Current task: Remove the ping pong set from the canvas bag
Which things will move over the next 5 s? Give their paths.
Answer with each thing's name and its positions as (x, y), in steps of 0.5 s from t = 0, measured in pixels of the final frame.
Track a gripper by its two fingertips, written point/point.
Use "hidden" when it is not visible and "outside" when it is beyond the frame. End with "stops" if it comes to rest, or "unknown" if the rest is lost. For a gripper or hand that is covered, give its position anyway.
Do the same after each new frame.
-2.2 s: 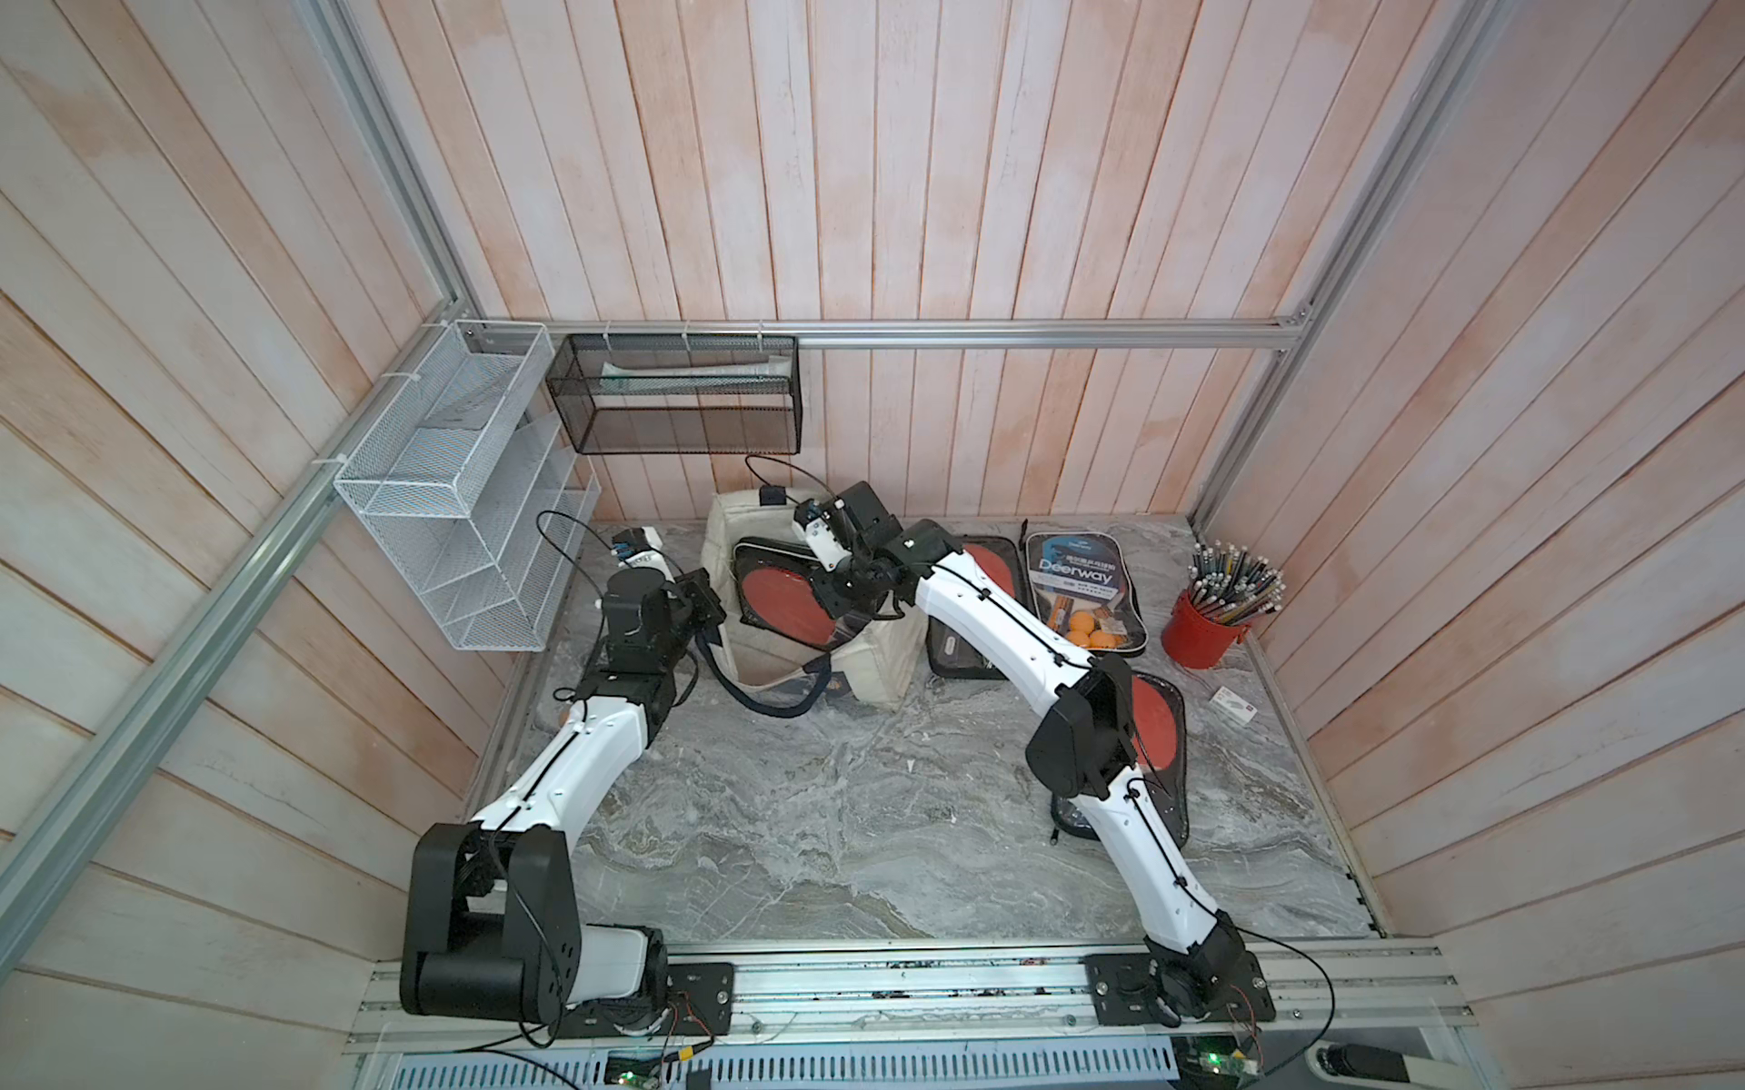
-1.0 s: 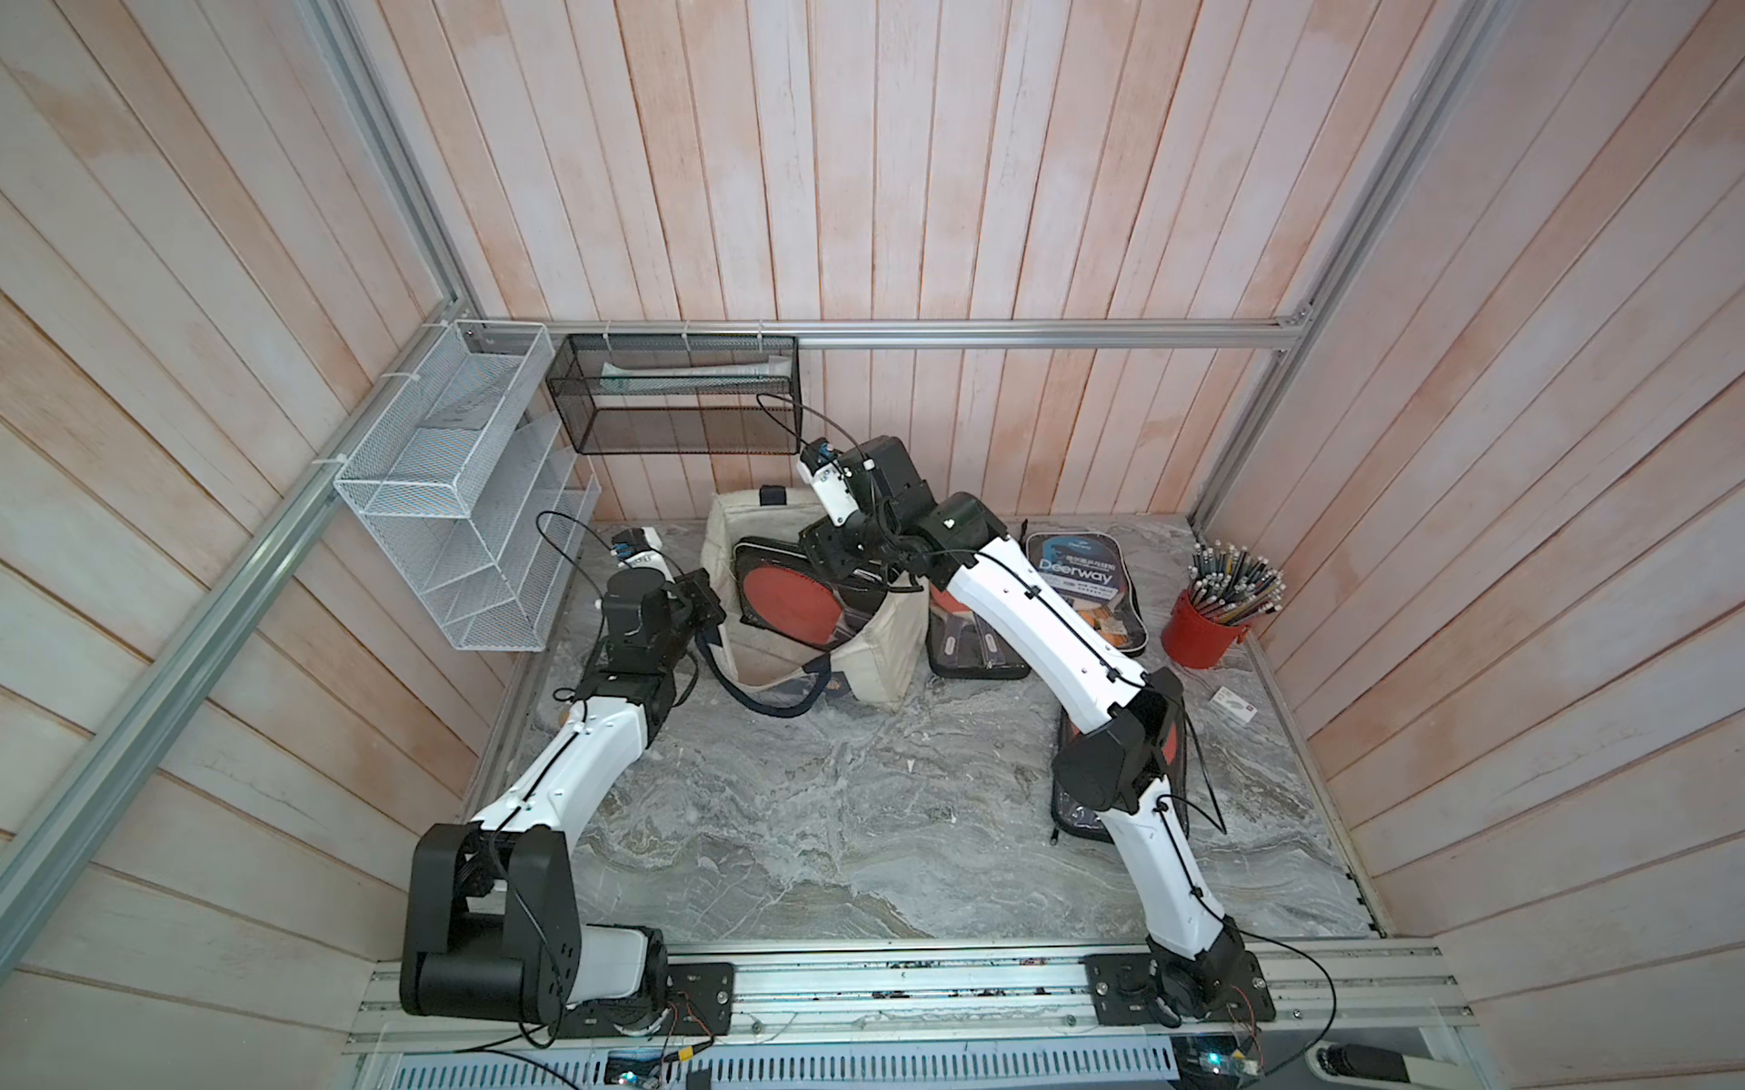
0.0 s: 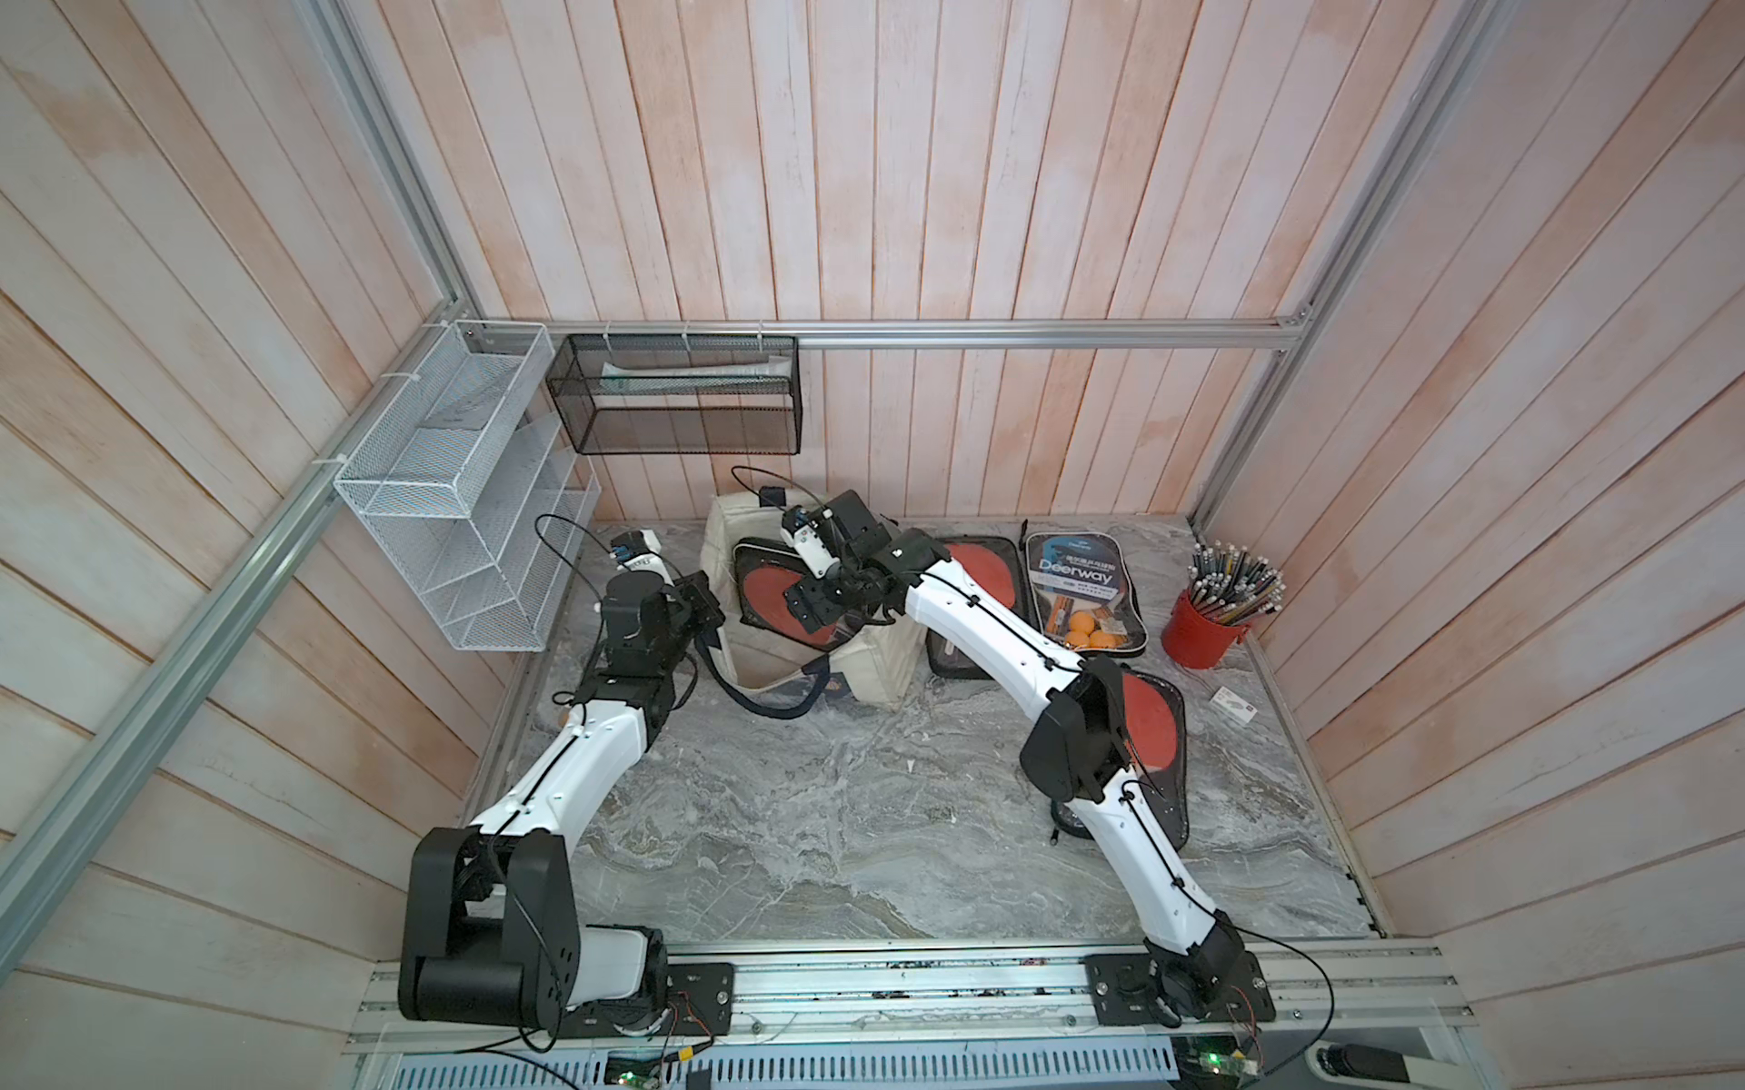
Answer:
black case with red paddles: (807, 602) (805, 603) (803, 604) (806, 589) (823, 546) (882, 451) (1009, 522) (1036, 643) (1007, 736) stops
robot's right gripper: (789, 610)/(834, 578) (792, 613)/(827, 588) (804, 606)/(811, 601) (811, 585)/(819, 579) (818, 542)/(828, 536) (887, 443)/(899, 437) (1029, 500)/(1044, 497) (1052, 662)/(1066, 662) (1011, 723)/(1022, 724) (1019, 728)/(1029, 732) (1005, 709)/(1018, 715)

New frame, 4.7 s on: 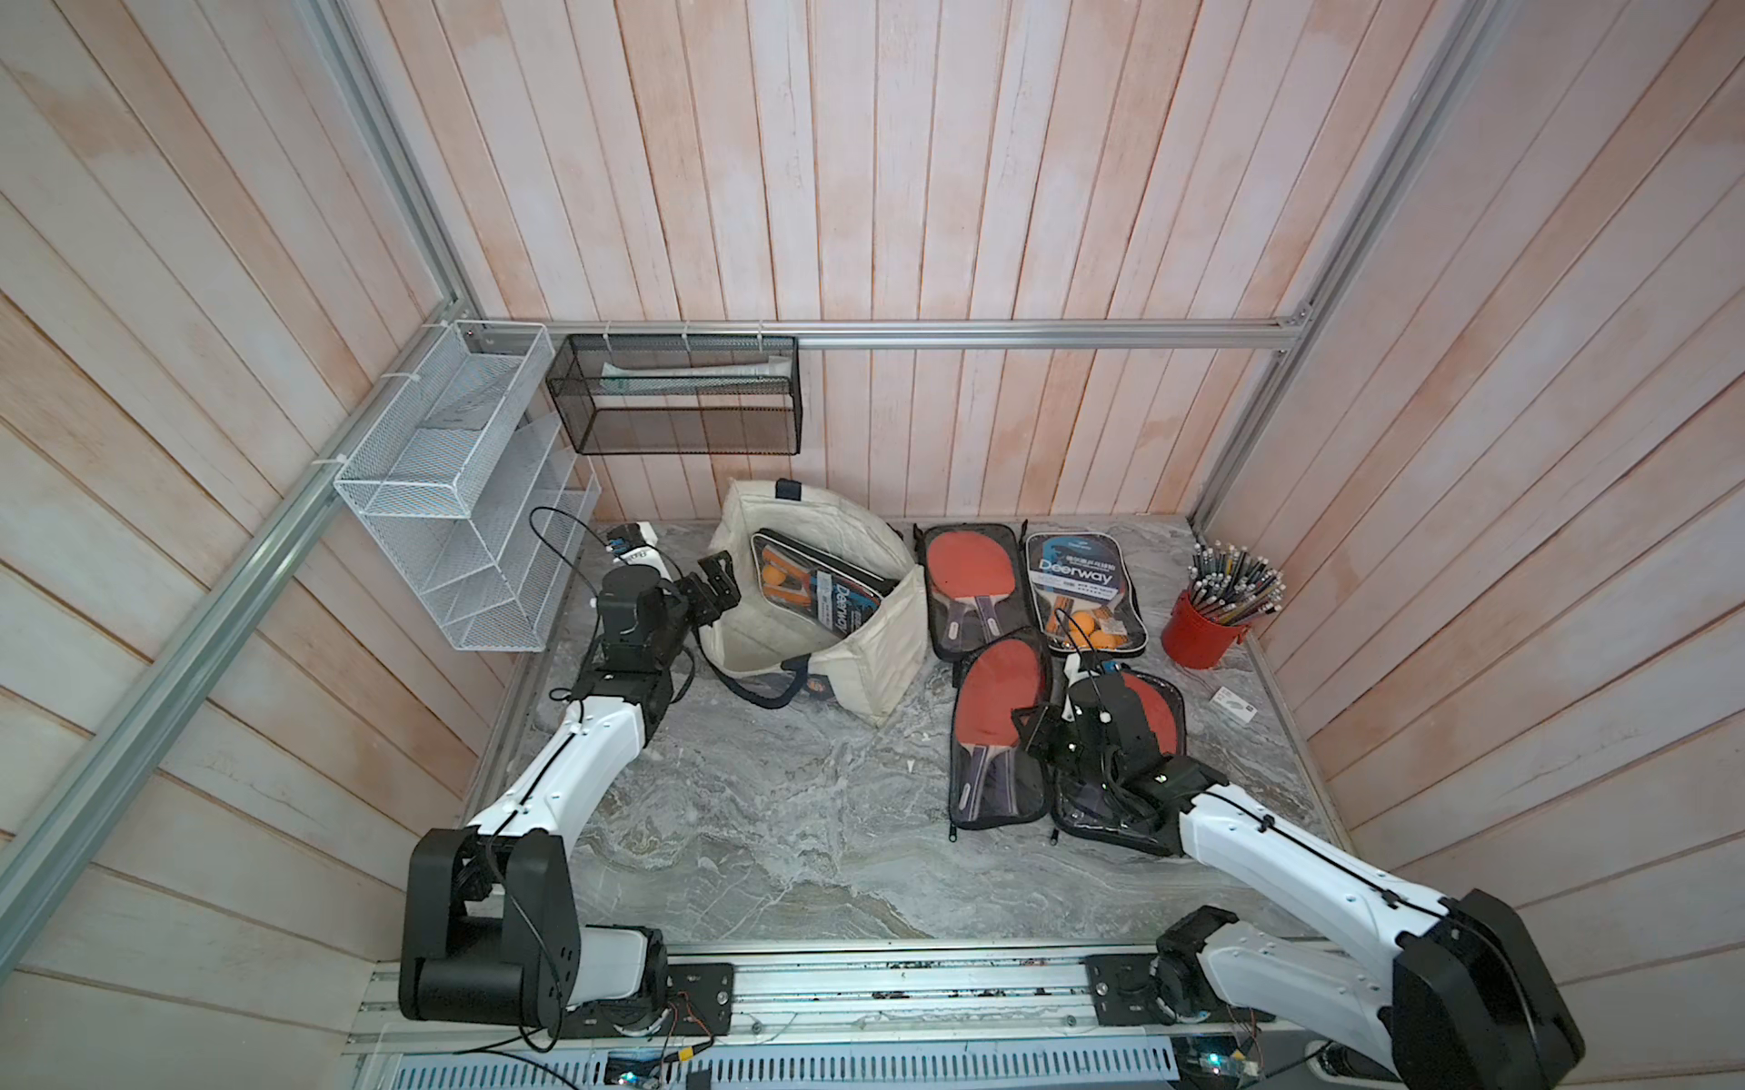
robot's left gripper: (671, 579)/(728, 556) (671, 579)/(728, 556) (671, 579)/(728, 556) (672, 578)/(729, 555) (685, 580)/(730, 561) (707, 570)/(714, 568) (710, 572)/(714, 571) (711, 573)/(714, 572) (711, 574)/(714, 573) (710, 575)/(715, 573) (686, 586)/(739, 565)
robot's right gripper: (1019, 717)/(1028, 722) (1011, 725)/(1032, 736) (1014, 748)/(1066, 768) (965, 657)/(1028, 656) (849, 551)/(913, 524) (779, 555)/(834, 522) (795, 585)/(847, 551) (811, 588)/(863, 556) (819, 586)/(853, 565) (828, 579)/(836, 574) (828, 579)/(837, 573)

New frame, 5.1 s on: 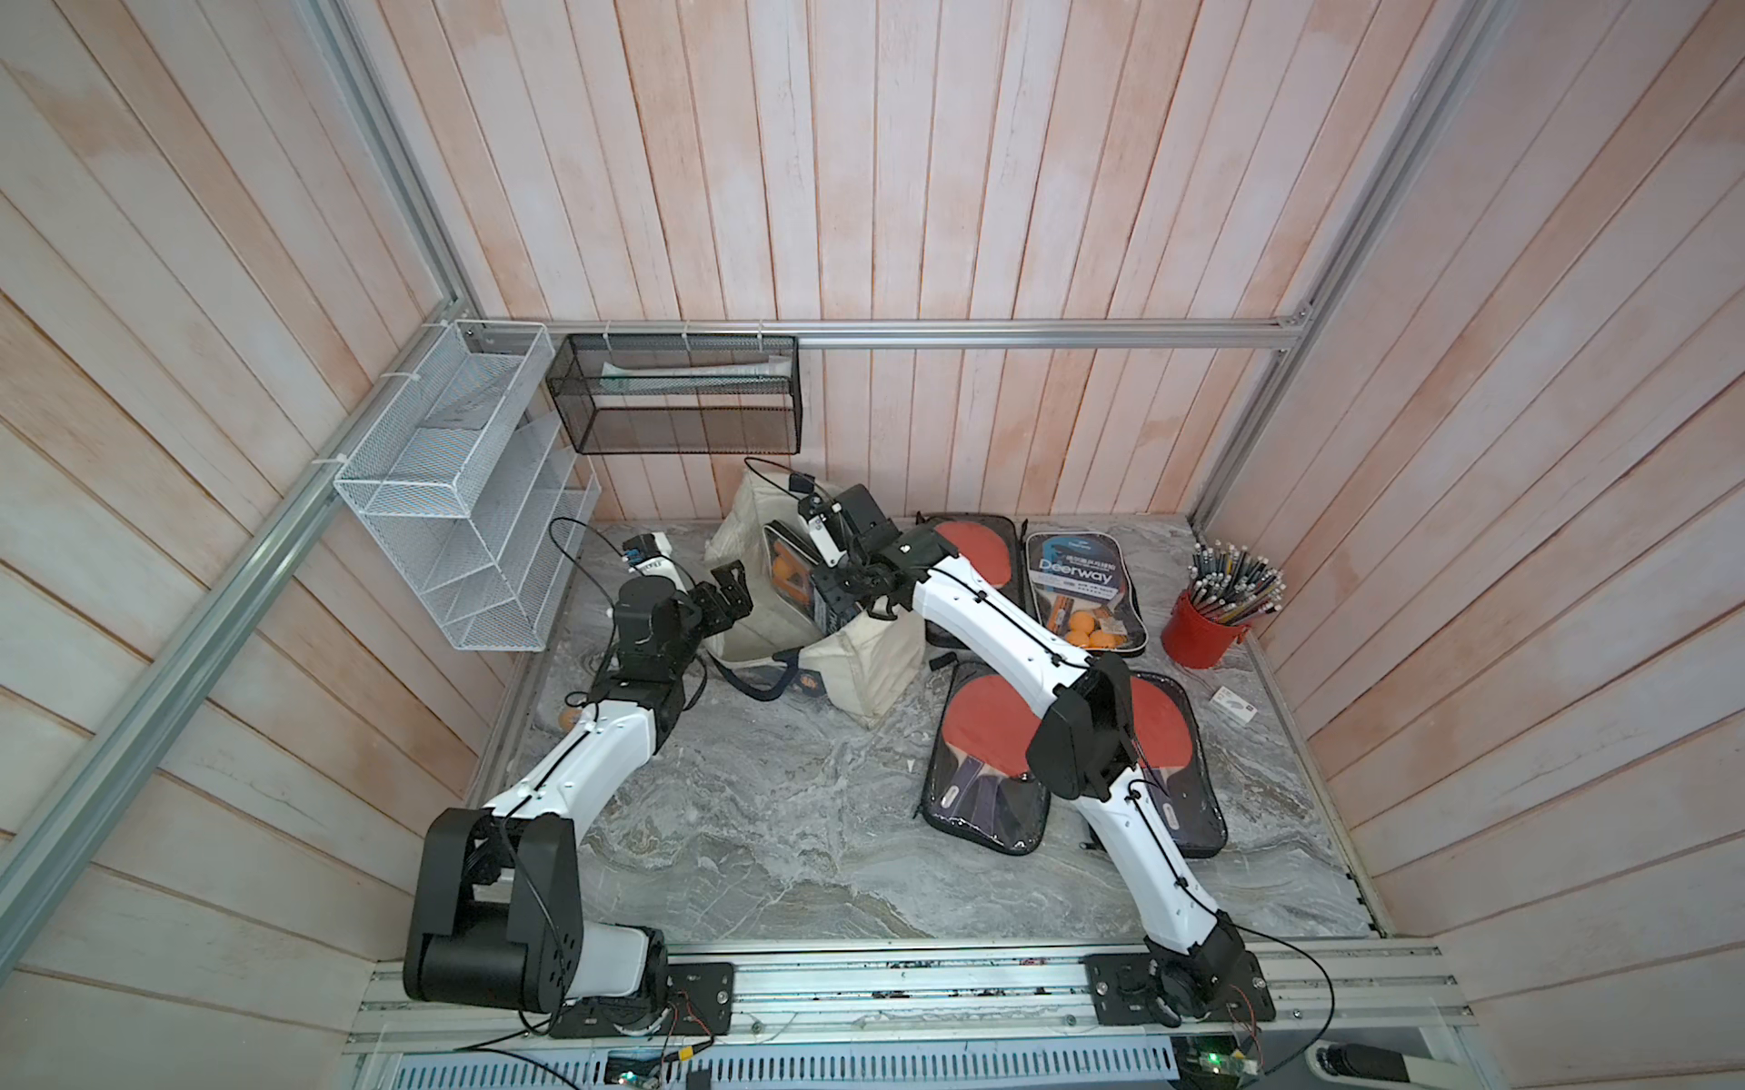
blue-labelled ping pong set with orange balls: (821, 580) (822, 573) (822, 581) (819, 590) (815, 589) (815, 591) (813, 591) (813, 590) (814, 576) (817, 559) (824, 536)
robot's left gripper: (685, 588)/(740, 566) (684, 589)/(740, 566) (684, 588)/(739, 566) (684, 588)/(739, 566) (710, 584)/(714, 582) (710, 590)/(714, 588) (710, 591)/(714, 590) (710, 591)/(714, 590) (710, 591)/(713, 590) (709, 591)/(713, 590) (684, 603)/(739, 581)
robot's right gripper: (826, 579)/(835, 573) (825, 569)/(834, 562) (839, 494)/(840, 494) (810, 500)/(862, 472) (802, 554)/(845, 529) (807, 579)/(859, 548) (813, 595)/(858, 568) (837, 583)/(838, 582) (829, 563)/(830, 562) (829, 544)/(831, 543) (835, 512)/(837, 511)

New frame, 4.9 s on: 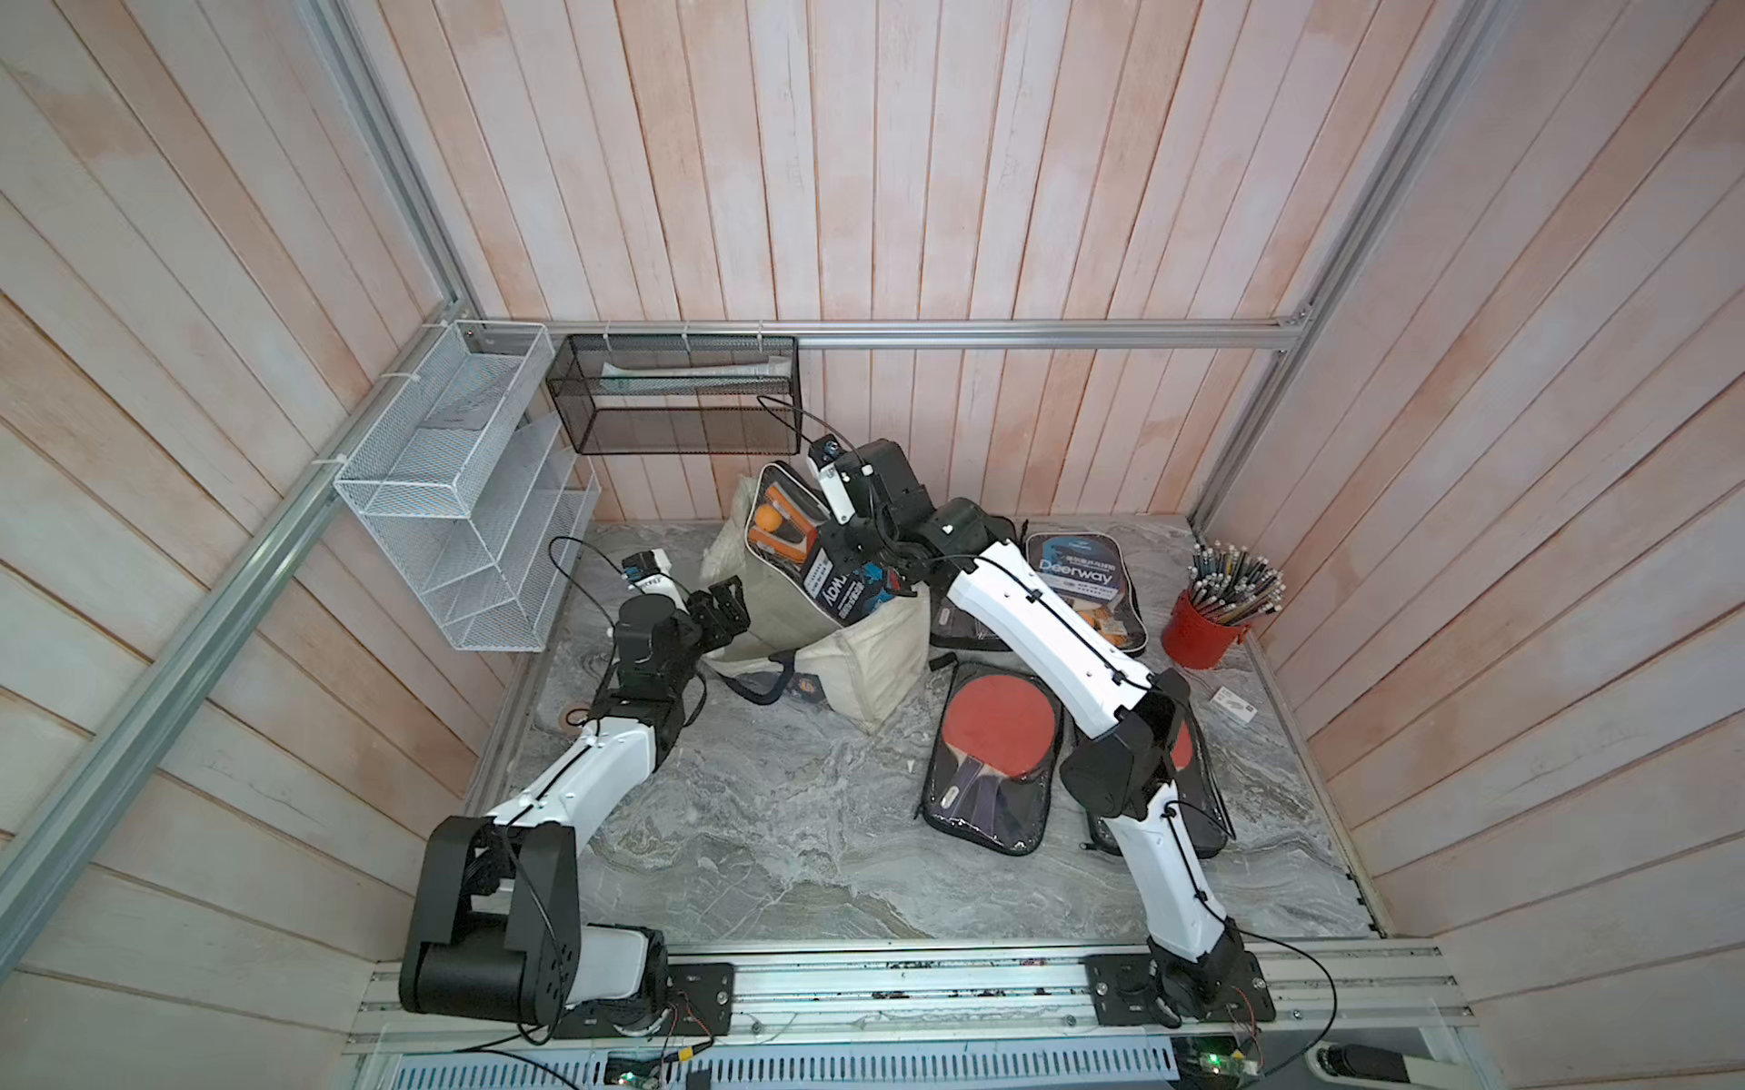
blue-labelled ping pong set with orange balls: (821, 545) (831, 511) (853, 483) (861, 551) (843, 694) (811, 783) (793, 802) (785, 807) (782, 825) (792, 820) (797, 805)
robot's left gripper: (686, 602)/(738, 580) (684, 604)/(739, 582) (677, 592)/(733, 569) (661, 579)/(719, 555) (617, 564)/(680, 535) (595, 564)/(661, 533) (575, 567)/(641, 533) stops
robot's right gripper: (834, 523)/(835, 522) (846, 482)/(847, 481) (877, 437)/(879, 436) (910, 498)/(912, 497) (861, 670)/(862, 669) (823, 757)/(824, 756) (792, 790)/(793, 789) (778, 792)/(779, 791) (783, 768)/(785, 767) (816, 765)/(817, 764) (819, 754)/(820, 753)

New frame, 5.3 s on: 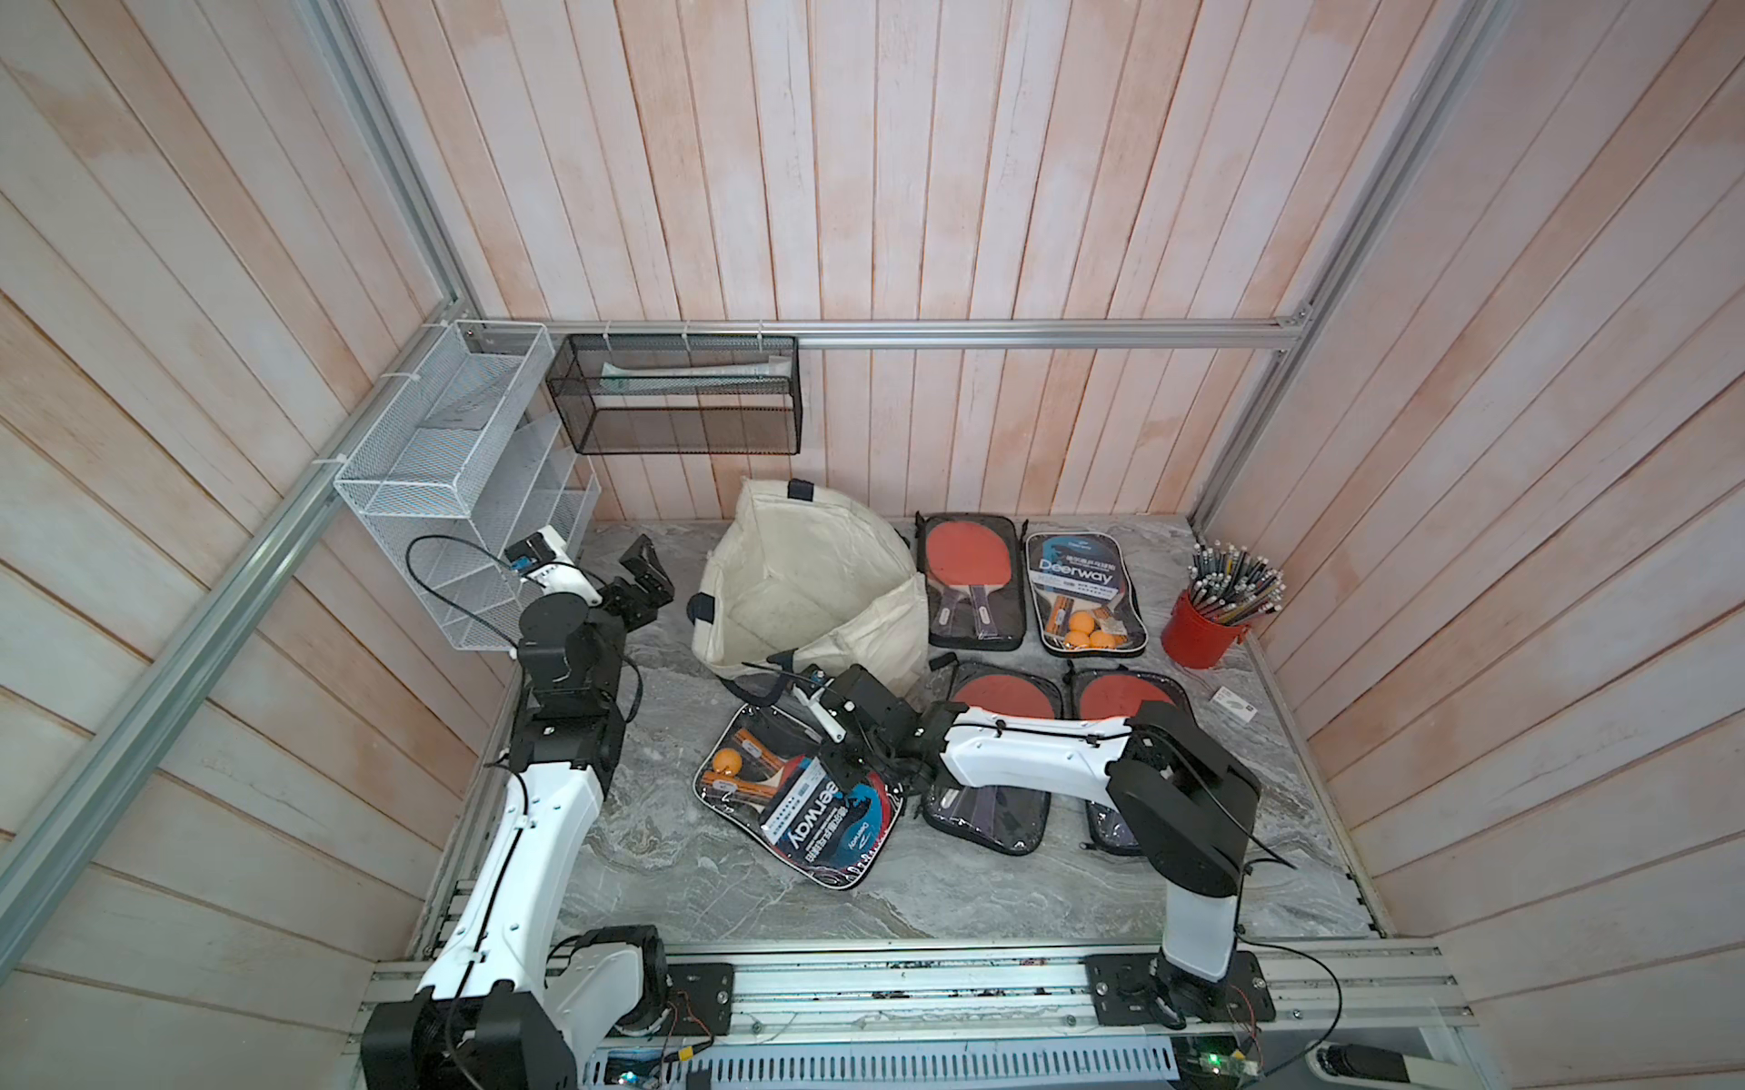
robot's left gripper: (582, 571)/(647, 540) (583, 571)/(647, 540) (584, 574)/(648, 542) (577, 569)/(646, 540) (589, 653)/(655, 624) (592, 665)/(659, 639) (605, 672)/(672, 651) (625, 659)/(693, 648) stops
robot's right gripper: (825, 743)/(826, 742) (806, 748)/(837, 719) (804, 729)/(855, 682) (928, 609)/(997, 577) (1149, 611)/(1223, 632) (1163, 645)/(1233, 669) (1135, 666)/(1203, 682) (1122, 660)/(1189, 670) (1104, 660)/(1171, 661) stops

